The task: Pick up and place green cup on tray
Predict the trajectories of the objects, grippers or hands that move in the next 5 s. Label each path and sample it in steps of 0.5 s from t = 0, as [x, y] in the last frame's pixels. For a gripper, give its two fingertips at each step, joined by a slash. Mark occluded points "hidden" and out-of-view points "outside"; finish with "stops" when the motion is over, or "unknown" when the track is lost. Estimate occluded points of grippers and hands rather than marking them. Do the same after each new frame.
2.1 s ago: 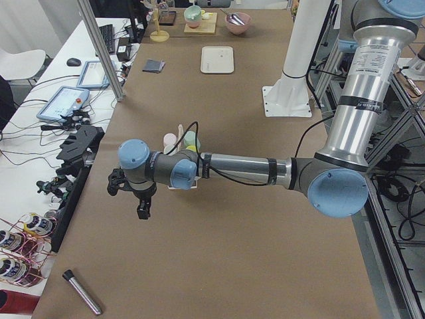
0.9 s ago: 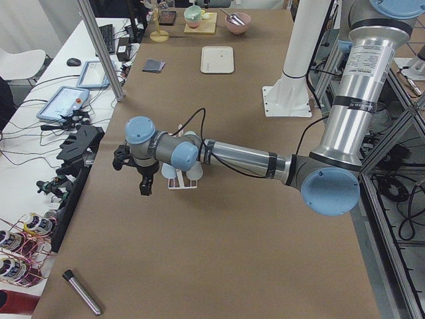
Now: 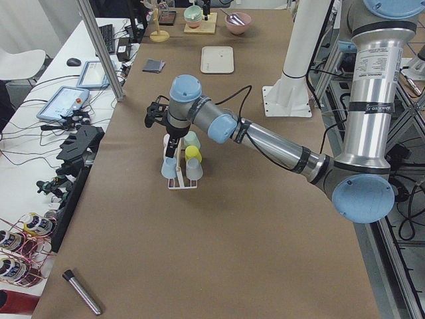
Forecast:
robot's left gripper: [169, 157]/[176, 138] [189, 140]/[191, 121] [198, 132]/[197, 114] [202, 126]/[200, 109] [205, 130]/[204, 115] [207, 138]/[208, 125] [212, 144]/[214, 134] [209, 139]/[215, 138] [206, 131]/[216, 144] [205, 125]/[212, 144] [206, 122]/[208, 139]
robot's right gripper: [207, 22]/[210, 16] [210, 27]/[212, 22] [212, 33]/[214, 27] [212, 40]/[214, 34] [212, 47]/[214, 41] [213, 49]/[214, 44] [216, 49]/[217, 44] [216, 50]/[217, 46] stops

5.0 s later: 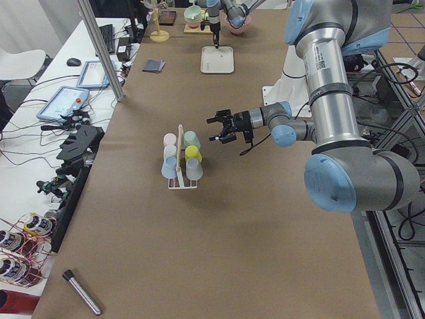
cream rectangular tray: [217, 60] [216, 60] [215, 60] [214, 60] [212, 61] [208, 62] [204, 64] [201, 70] [201, 82] [204, 90] [207, 98]
robot's left gripper: [206, 122]/[208, 139] [210, 133]/[210, 146] [211, 133]/[212, 147] [213, 131]/[214, 145] [212, 130]/[213, 144] [211, 134]/[212, 149] [211, 134]/[212, 149] [210, 133]/[211, 148] [205, 134]/[207, 149] [203, 135]/[204, 150] [201, 136]/[203, 150]
robot's right gripper: [218, 50]/[218, 48] [218, 50]/[219, 49] [218, 49]/[218, 49] [218, 49]/[218, 49] [216, 46]/[216, 46] [210, 45]/[210, 45] [204, 47]/[204, 47] [204, 57]/[204, 56] [202, 67]/[202, 67] [204, 75]/[204, 75] [207, 82]/[207, 81]

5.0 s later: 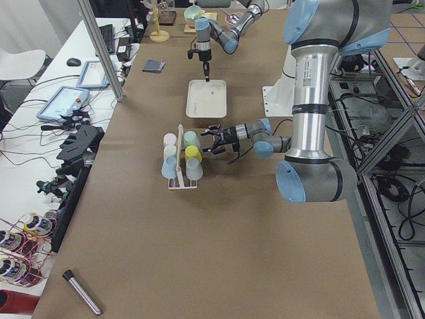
pale green cup: [191, 140] [191, 140] [191, 140] [191, 140] [191, 140] [191, 139] [191, 139] [191, 138] [191, 137] [192, 135] [193, 130]
robot's left gripper: [201, 136]/[203, 150] [199, 136]/[201, 150] [197, 136]/[199, 151] [193, 136]/[196, 151] [191, 135]/[194, 150] [191, 135]/[193, 150] [190, 136]/[192, 149] [189, 136]/[192, 148] [190, 133]/[192, 146] [190, 131]/[193, 144] [191, 126]/[194, 140]
robot's right gripper: [207, 82]/[207, 81] [207, 83]/[207, 83] [206, 83]/[207, 81] [200, 74]/[201, 70] [196, 61]/[197, 57] [197, 51]/[196, 47] [200, 42]/[198, 37] [205, 29]/[203, 23] [208, 19]/[206, 12] [211, 14]/[210, 8] [214, 14]/[214, 9]

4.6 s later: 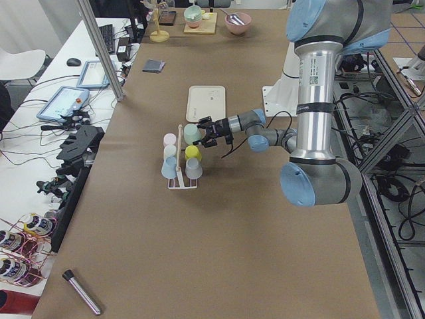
pale green cup: [192, 134] [193, 130] [195, 125] [196, 123] [196, 121] [198, 120] [200, 117] [202, 113] stops
robot's left gripper: [191, 131]/[193, 144] [192, 126]/[194, 140] [192, 119]/[195, 134] [193, 116]/[197, 131] [193, 112]/[198, 127] [194, 111]/[200, 122] [195, 102]/[202, 110] [198, 105]/[205, 111] [199, 104]/[206, 109] [199, 104]/[206, 109] [199, 107]/[205, 111]

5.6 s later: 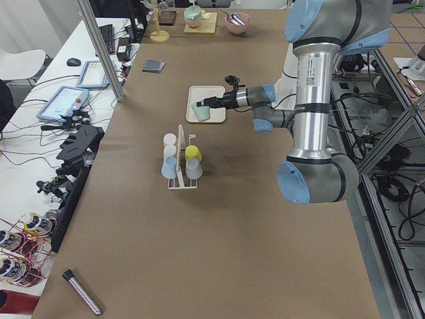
pale green cup: [201, 112] [199, 109] [199, 106] [200, 105] [202, 103] [201, 99] [199, 93] [198, 94] [197, 97] [195, 96] [195, 100]
robot's left gripper: [197, 105]/[202, 107] [196, 104]/[202, 104] [195, 100]/[199, 100] [195, 101]/[200, 100] [199, 105]/[202, 100] [198, 97]/[201, 91] [196, 90]/[199, 85] [196, 95]/[198, 89] [195, 98]/[197, 92] [193, 98]/[195, 92] [193, 102]/[194, 95]

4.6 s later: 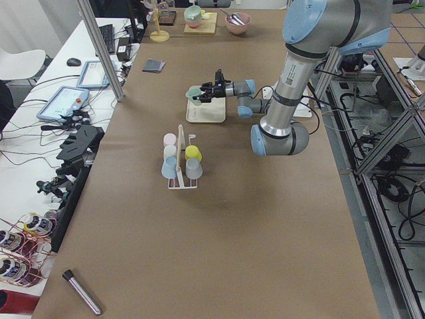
pale green cup: [195, 96] [195, 100] [195, 104] stops
robot's left gripper: [193, 98]/[194, 91] [193, 103]/[194, 96] [193, 106]/[194, 99] [194, 107]/[194, 100] [194, 107]/[195, 100] [194, 106]/[195, 98] [196, 106]/[197, 98] [197, 106]/[198, 98] [197, 104]/[198, 95] [198, 98]/[199, 87] [198, 95]/[201, 84]

